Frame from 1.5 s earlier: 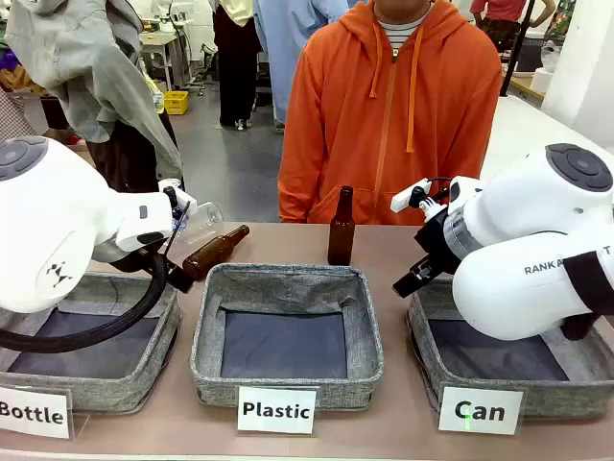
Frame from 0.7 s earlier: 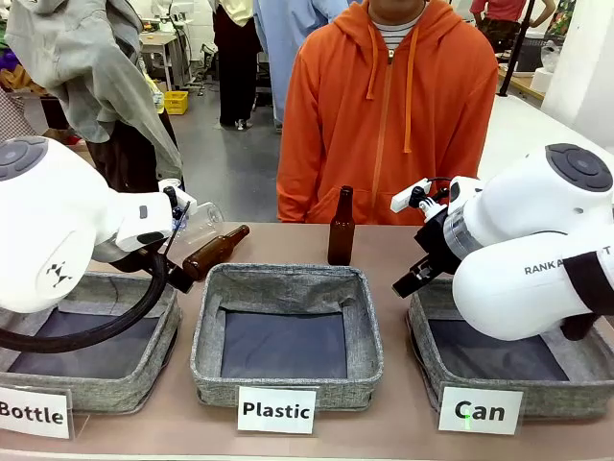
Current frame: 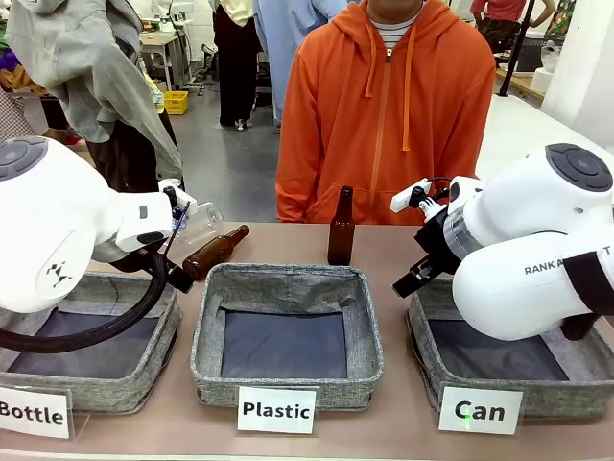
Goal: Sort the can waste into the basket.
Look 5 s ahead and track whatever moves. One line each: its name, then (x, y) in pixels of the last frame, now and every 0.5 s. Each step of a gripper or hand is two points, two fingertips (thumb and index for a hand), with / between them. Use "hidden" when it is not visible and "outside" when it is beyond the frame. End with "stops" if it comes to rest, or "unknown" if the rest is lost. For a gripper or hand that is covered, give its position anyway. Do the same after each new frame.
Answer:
small plastic bottle with pink label: hidden hidden (462, 253) (462, 253) (462, 253) (462, 253) (463, 252) (460, 235) (430, 185) (385, 140) (360, 125)
hand on the left: outside outside outside outside outside outside outside outside (335, 158)/(335, 173) (346, 127)/(346, 146) (340, 118)/(349, 136)
hand on the right: outside outside outside outside outside (428, 242)/(464, 260) (434, 246)/(467, 258) (432, 230)/(464, 238) (404, 175)/(433, 180) (378, 141)/(396, 147) (385, 158)/(395, 168)
robot's left gripper: (188, 287)/(155, 266) (182, 252)/(144, 236) (66, 162)/(41, 164) outside outside outside outside (72, 204)/(62, 209) (124, 217)/(112, 212) (123, 205)/(115, 197) (128, 189)/(130, 168)
robot's right gripper: (430, 269)/(397, 292) (440, 243)/(401, 260) (541, 206)/(513, 183) outside outside outside stops

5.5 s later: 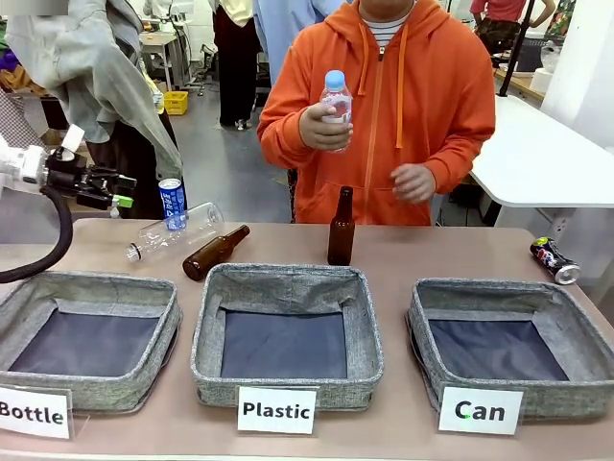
blue drink can: (173, 204) (174, 204) (175, 204) (176, 204) (174, 201) (173, 198) (130, 143) (51, 191) (26, 244) (126, 231) (319, 228)
small plastic bottle with pink label: (335, 110) (306, 188) (278, 265) (249, 342) (258, 341) (266, 341) (259, 341) stops
hand on the left: (335, 109)/(351, 127) (315, 165)/(311, 181) (295, 220)/(270, 236) (274, 275)/(229, 290) (290, 208)/(267, 222) (306, 142)/(305, 154) (298, 209)/(291, 217) outside outside outside (322, 189)/(318, 205)
robot's left gripper: (133, 205)/(137, 186) (146, 205)/(149, 190) (165, 205)/(166, 191) (175, 206)/(175, 192) (183, 205)/(184, 199) (183, 198)/(184, 197) (153, 150)/(156, 142) (46, 152)/(64, 143) (41, 252)/(58, 233) (77, 239)/(96, 219) (354, 225)/(370, 198)

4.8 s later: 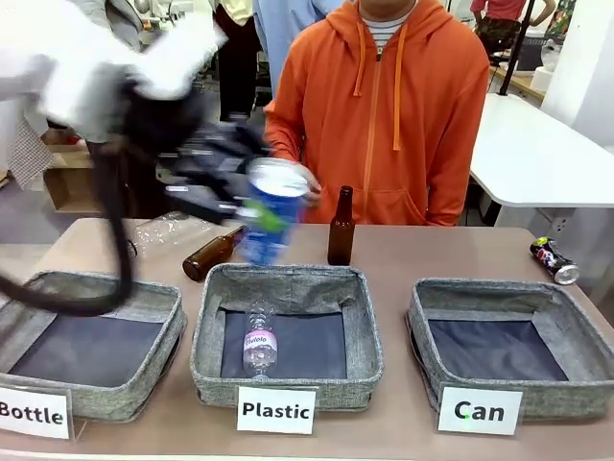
blue drink can: (272, 212) (389, 253) (507, 293) (502, 287) (514, 307) (538, 344) (548, 359) stops
brown glass bottle: (342, 229) (342, 229) (342, 229) (342, 229) (329, 217) (309, 198) (254, 181) (199, 217) (151, 266) (110, 308) (99, 323)
hand on the left: (319, 186)/(316, 199) (328, 194)/(321, 214) (338, 202)/(326, 229) (343, 222)/(343, 241) (335, 221)/(335, 235) (317, 205)/(311, 217) (270, 183)/(252, 193) (222, 219)/(192, 224) (178, 270)/(137, 270) (153, 301)/(105, 297) (200, 248)/(165, 249)
robot's left gripper: (232, 217)/(250, 191) (468, 232)/(478, 207) (515, 306)/(520, 288) (510, 291)/(514, 273) (529, 309)/(530, 282) (526, 313)/(526, 276) (504, 300)/(497, 265) (403, 259)/(395, 225) (393, 269)/(389, 229) (388, 266)/(383, 227) (401, 278)/(398, 238)

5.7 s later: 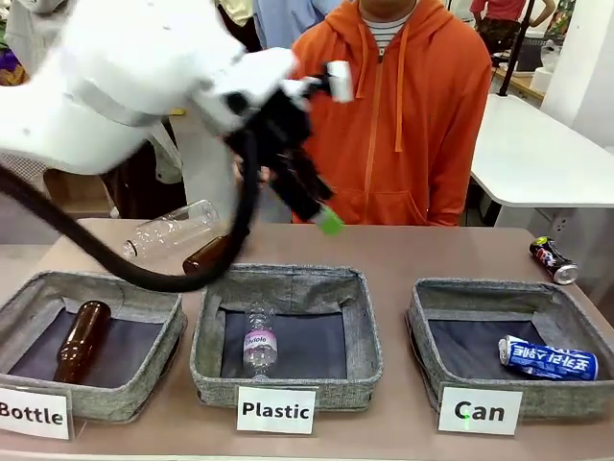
large clear plastic bottle: (172, 229) (172, 229) (172, 229) (172, 229) (172, 229) (172, 229) (172, 229) (172, 229) (172, 229) (177, 228) (203, 225)
hand on the left: (268, 175)/(248, 182) (301, 179)/(298, 185) outside outside outside (306, 162)/(303, 173) (279, 164)/(268, 173) (212, 203)/(175, 202) (180, 239)/(132, 225) (188, 238)/(138, 226) (225, 230)/(169, 229)
robot's left gripper: (340, 228)/(336, 198) (139, 164)/(139, 170) outside/(9, 270) outside/(26, 252) stops
robot's right gripper: outside (540, 227)/(545, 165) (502, 247)/(513, 198) (502, 244)/(514, 194) (502, 244)/(514, 194) (503, 262)/(495, 227) (593, 214)/(548, 206) outside outside outside outside/(603, 186)

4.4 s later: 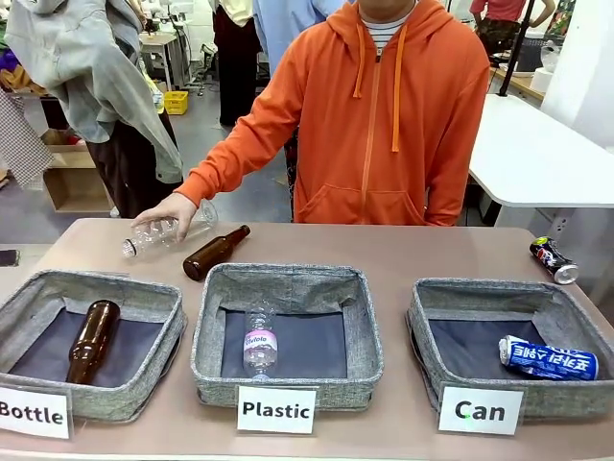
black soda can: (555, 260) (555, 260) (555, 260) (555, 260) (555, 260) (555, 260) (555, 260) (557, 261) (560, 261) (570, 252) (595, 205)
large clear plastic bottle: (172, 229) (198, 226) (224, 223) (284, 247) (333, 289) (323, 337) (333, 336) (336, 335) (340, 334) stops
hand on the left: (180, 239)/(131, 226) (218, 231)/(163, 229) (256, 223)/(194, 231) (316, 240)/(251, 261) (363, 276)/(296, 307) (351, 271)/(277, 304) (326, 209)/(313, 216) outside outside outside outside
robot's right gripper: outside outside/(605, 183) outside/(584, 203) (602, 223)/(557, 225) (594, 240)/(550, 240) (592, 251)/(549, 250) (590, 262)/(548, 260) (585, 271)/(545, 268) (573, 273)/(553, 272) (572, 270)/(556, 270) outside/(601, 228)

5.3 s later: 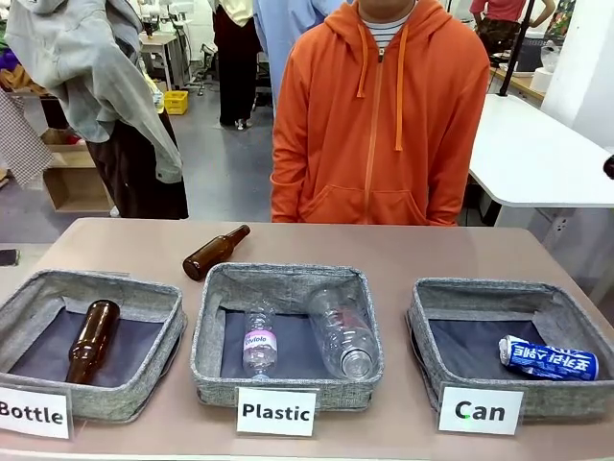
blue drink can: (548, 359) (548, 359) (549, 360) (548, 356) (540, 342) stops
black soda can: (612, 167) (568, 234) (531, 302) (510, 352) (509, 371) stops
brown glass bottle: (215, 253) (215, 253) (215, 253) (215, 253) (215, 253) (216, 248) (202, 239) (162, 267) (135, 312) (124, 341) (112, 350)
hand on the left: outside (305, 222)/(294, 229) (296, 210)/(285, 218) (275, 205)/(257, 213) (235, 255)/(194, 247) (232, 255)/(196, 245) (222, 246)/(179, 235) (185, 276)/(133, 265) (161, 314)/(106, 309) (160, 315)/(113, 315) (172, 273)/(145, 279)
robot's left gripper: outside/(22, 253) outside/(22, 253) outside/(22, 253) outside/(22, 253) outside/(22, 253) outside/(22, 253) outside/(22, 253) outside/(5, 243) outside outside outside
robot's right gripper: outside (589, 234)/(587, 246) (533, 286)/(543, 300) (536, 269)/(552, 294) (538, 245)/(549, 274) (547, 227)/(523, 215) (527, 213)/(527, 160) stops

